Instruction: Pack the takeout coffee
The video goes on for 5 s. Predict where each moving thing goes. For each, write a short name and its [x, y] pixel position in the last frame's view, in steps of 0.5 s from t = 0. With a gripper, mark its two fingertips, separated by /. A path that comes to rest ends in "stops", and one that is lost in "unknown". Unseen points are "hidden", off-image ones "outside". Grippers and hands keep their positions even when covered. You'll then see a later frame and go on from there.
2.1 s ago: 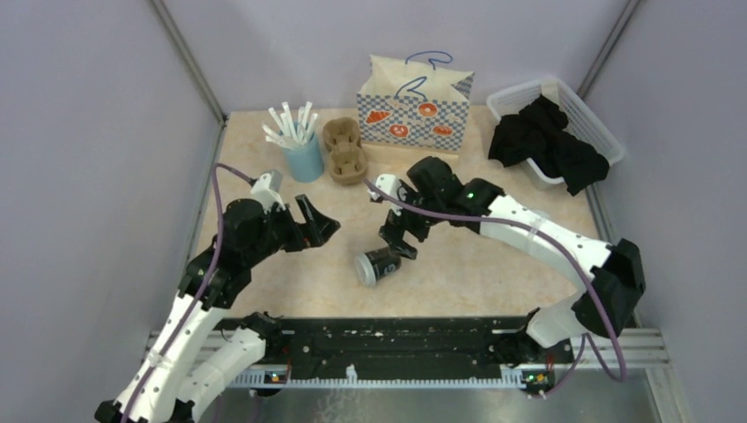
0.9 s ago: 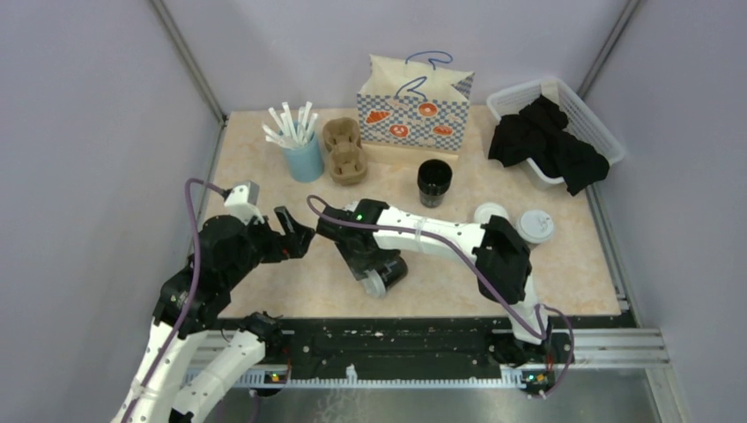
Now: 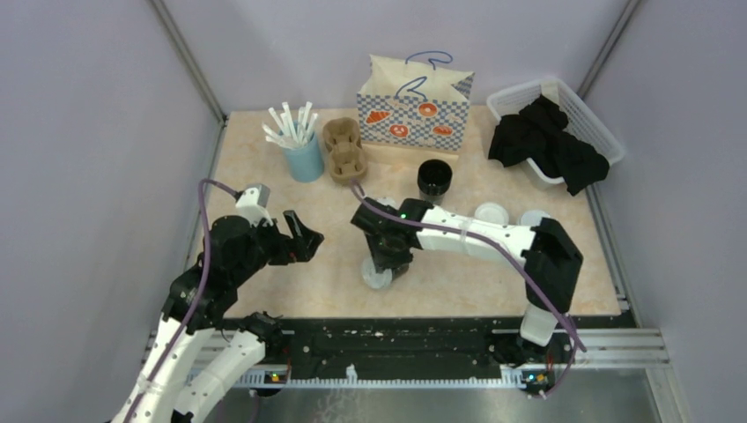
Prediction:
black coffee cup with white lid: [383, 270] [390, 256] [395, 251] [397, 250] [395, 256] [394, 276] [394, 311] [394, 327] [394, 328] [391, 324] [385, 312]
black cup without lid: [434, 182] [434, 182] [434, 182] [434, 182] [435, 185] hidden hidden [447, 192] stops
robot's left gripper: [292, 237]/[322, 235] [330, 239]/[355, 238] [364, 262]/[378, 256] [379, 261]/[386, 253] [385, 253]/[393, 245] [387, 250]/[397, 241] [386, 239]/[401, 231] [357, 280]/[376, 274] [357, 315]/[369, 309] [366, 336]/[376, 329] [384, 307]/[400, 304]
robot's right gripper: [381, 269]/[393, 265] [399, 251]/[418, 254] [403, 232]/[428, 230] [400, 232]/[416, 233] [401, 235]/[411, 237] [403, 245]/[410, 249] [400, 244]/[418, 250] [395, 298]/[420, 293] [390, 321]/[415, 308] [400, 315]/[423, 311] [394, 300]/[415, 305]

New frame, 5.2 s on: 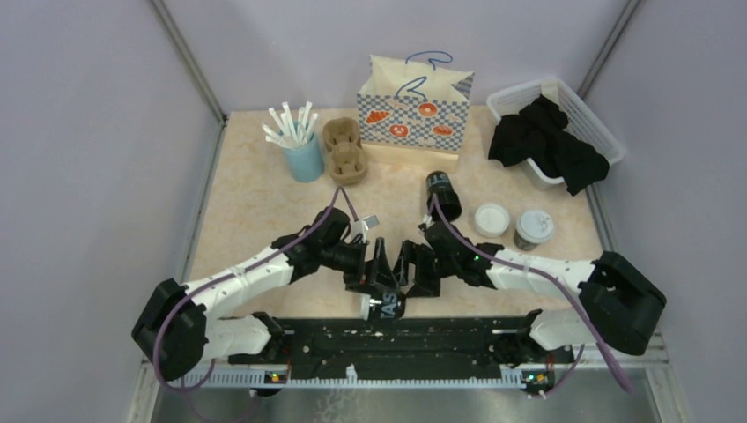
black coffee cup with white lid: [383, 306] [379, 291] [378, 284] [380, 272] [383, 257] [382, 248] [382, 238] [380, 240] [381, 241] [386, 239] [396, 233]
robot's left gripper: [380, 293]/[399, 288] [356, 276]/[378, 271] [361, 279]/[382, 271] [366, 269]/[385, 262] [372, 264]/[392, 256] [372, 256]/[392, 248] [369, 246]/[390, 239] [362, 233]/[383, 224] [371, 234]/[390, 224] [375, 231]/[397, 222] [384, 225]/[406, 217]
robot's right gripper: [385, 285]/[405, 294] [386, 273]/[411, 275] [382, 279]/[400, 282] [383, 278]/[397, 283] [384, 267]/[402, 272] [383, 242]/[404, 243] [382, 232]/[404, 235] [382, 226]/[400, 231] [385, 233]/[400, 239] [387, 233]/[402, 242] [390, 239]/[405, 250]

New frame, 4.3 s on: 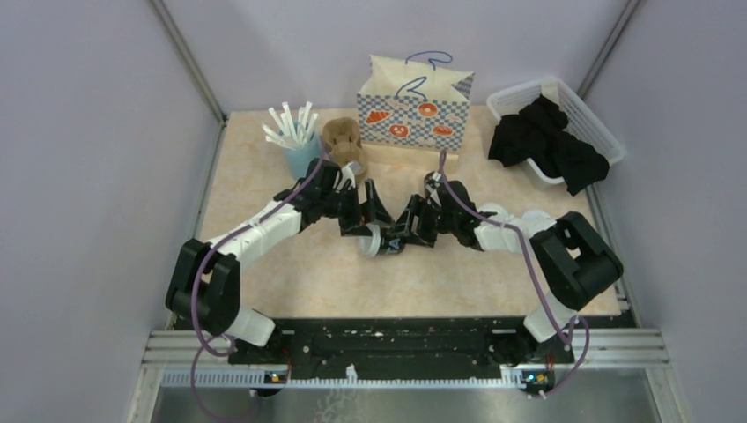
black coffee cup with white lid: [383, 241] [392, 235] [398, 232] [399, 232] [398, 233] [398, 235] [402, 244] [407, 259] [417, 274] [435, 289] [453, 299]
black cup without lid: [440, 194] [433, 195] [430, 197] [430, 201] [430, 207] [431, 209] [450, 202] [486, 190] [507, 183] stops
robot's left gripper: [374, 233]/[395, 223] [379, 227]/[400, 218] [392, 229]/[413, 222] [396, 223]/[417, 217] [401, 205]/[420, 202] [407, 203]/[424, 199] [407, 205]/[421, 201] [386, 196]/[404, 194] [370, 228]/[389, 227] [365, 252]/[385, 252] [394, 278]/[408, 286]
robot's right gripper: [387, 232]/[401, 240] [389, 236]/[403, 246] [395, 241]/[410, 253] [398, 240]/[417, 250] [443, 193]/[466, 207] [432, 197]/[445, 208] [436, 189]/[438, 190] [486, 182]/[488, 182] [481, 187]/[503, 185] [445, 198]/[479, 191] [446, 286]/[478, 291]

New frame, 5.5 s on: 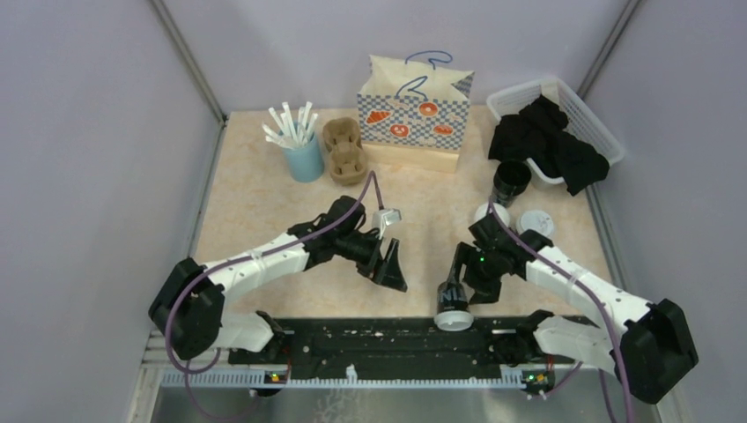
black coffee cup with white lid: [453, 306] [433, 305] [418, 304] [410, 303] [400, 300] [389, 301] [389, 297] [381, 269] [367, 219] [364, 202] [364, 196]
robot's left gripper: [393, 279]/[407, 288] [386, 282]/[402, 290] [384, 283]/[402, 290] [382, 283]/[400, 290] [373, 268]/[394, 276] [368, 262]/[390, 270] [361, 261]/[384, 269] [358, 241]/[383, 248] [334, 200]/[364, 195] [333, 194]/[358, 185] [337, 200]/[361, 190]
robot's right gripper: [445, 290]/[469, 301] [413, 261]/[437, 273] [416, 281]/[446, 290] [405, 294]/[432, 305] [395, 280]/[416, 294] [381, 272]/[407, 286] [379, 296]/[403, 303] [374, 254]/[390, 269] [366, 197]/[370, 221] [368, 184]/[369, 209] [368, 179]/[367, 204]

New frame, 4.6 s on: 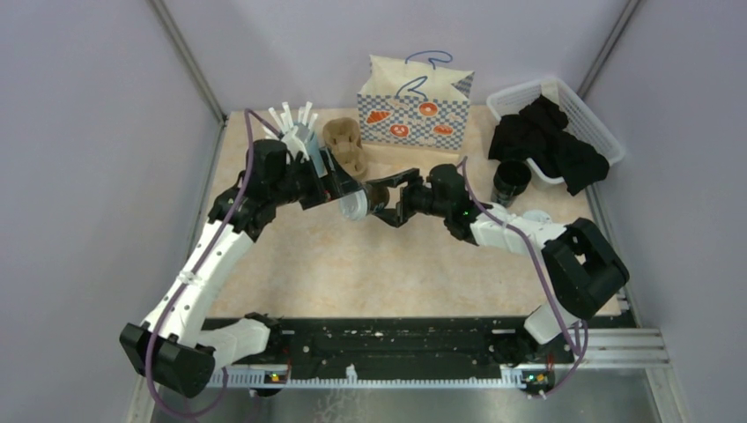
black coffee cup with white lid: [364, 200] [364, 196] [364, 191] [364, 190] [359, 193] [342, 200] [318, 213] [292, 226] [265, 240] [267, 235] [267, 234]
robot's left gripper: [336, 194]/[360, 185] [338, 201]/[362, 191] [339, 199]/[362, 190] [341, 199]/[362, 190] [341, 198]/[361, 190] [326, 202]/[349, 195] [276, 227]/[304, 218] [246, 248]/[272, 235] [246, 250]/[276, 235] [247, 246]/[277, 231] [260, 229]/[289, 213]
robot's right gripper: [368, 183]/[368, 208] [369, 177]/[367, 203] [368, 175]/[367, 200] [368, 175]/[366, 201] [369, 172]/[366, 202] [378, 183]/[383, 218] [408, 198]/[433, 216] [417, 204]/[447, 211] [419, 194]/[450, 198] [415, 178]/[448, 178] [412, 157]/[445, 153]

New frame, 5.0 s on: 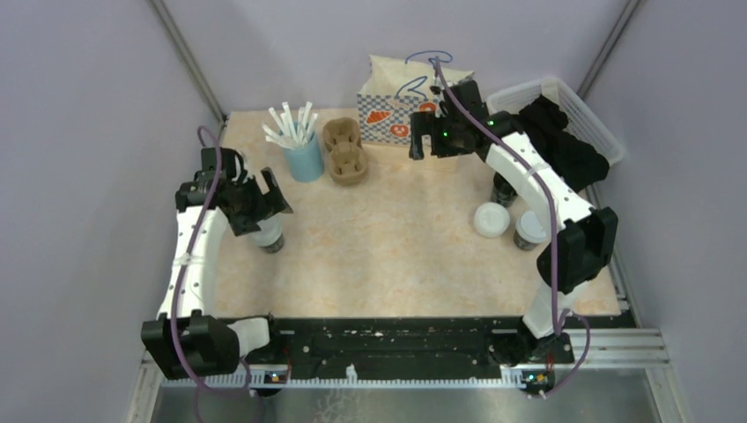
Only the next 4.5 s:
brown pulp cup carrier: [344, 151] [344, 151] [344, 151] [344, 151] [341, 150] [341, 149] [346, 149] [350, 154] [353, 142] [363, 88]
robot's left gripper: [261, 227]/[291, 211] [282, 215]/[309, 202] [277, 228]/[306, 218] [274, 231]/[304, 222] [274, 230]/[304, 221] [277, 230]/[307, 222] [277, 230]/[307, 222] [278, 225]/[308, 218] [280, 222]/[309, 213] [315, 180]/[335, 170]
robot's right gripper: [411, 154]/[444, 150] [349, 164]/[368, 156] [328, 166]/[342, 161] [329, 164]/[334, 162] [329, 166]/[334, 164] [328, 163]/[339, 163] [331, 163]/[337, 163] [340, 167]/[346, 166] [341, 163]/[346, 162] [375, 115]/[381, 113]

